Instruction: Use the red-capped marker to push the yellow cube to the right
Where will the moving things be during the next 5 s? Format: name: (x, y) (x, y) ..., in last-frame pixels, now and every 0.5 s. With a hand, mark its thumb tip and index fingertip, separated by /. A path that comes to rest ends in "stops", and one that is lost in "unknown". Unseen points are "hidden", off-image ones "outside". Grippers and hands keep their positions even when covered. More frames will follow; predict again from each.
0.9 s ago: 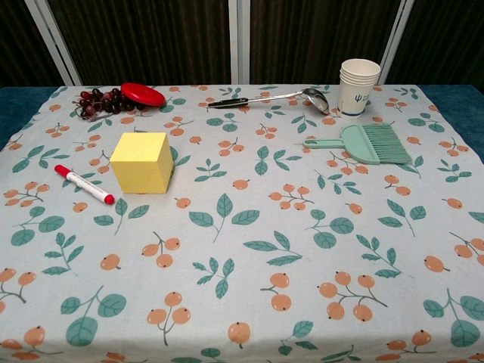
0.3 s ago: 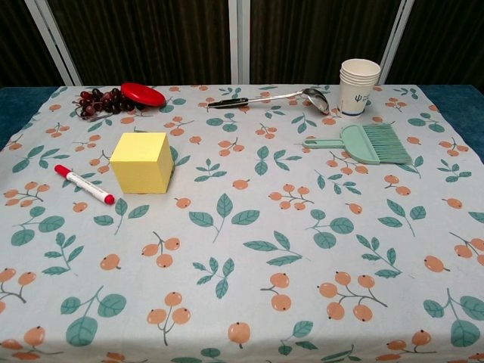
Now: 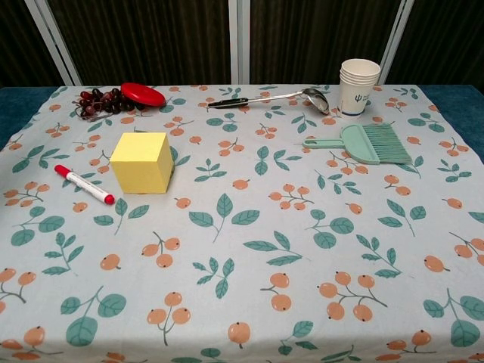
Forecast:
red-capped white marker: (84, 184) (84, 184) (84, 184) (84, 184) (82, 185) (82, 186) (83, 186) (80, 186) (69, 185) (40, 169) (77, 164)
five-fingered robot hand: outside (36, 166)/(76, 126) (60, 184)/(96, 153) (64, 196)/(87, 174) (70, 193)/(88, 175) (76, 189)/(90, 176) (79, 190)/(90, 182) (78, 192)/(87, 182) (70, 191)/(78, 179) (42, 175)/(48, 162) (74, 169)/(79, 158)

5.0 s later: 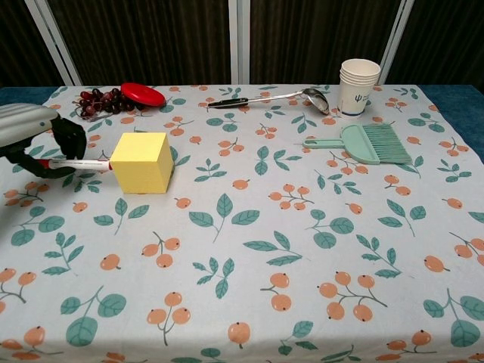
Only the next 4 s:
red-capped white marker: (77, 164) (126, 160) (157, 151) (187, 145) (225, 140) (234, 135) (144, 142) (112, 175) (116, 177)
yellow cube: (142, 163) (190, 159) (220, 151) (250, 147) (287, 142) (296, 141) stops
five-fingered robot hand: (74, 169)/(79, 158) (128, 166)/(133, 155) (159, 155)/(163, 146) (189, 150)/(194, 140) (227, 144)/(231, 135) (235, 139)/(240, 129) (147, 147)/(151, 137) (87, 168)/(103, 148) (11, 135)/(33, 92)

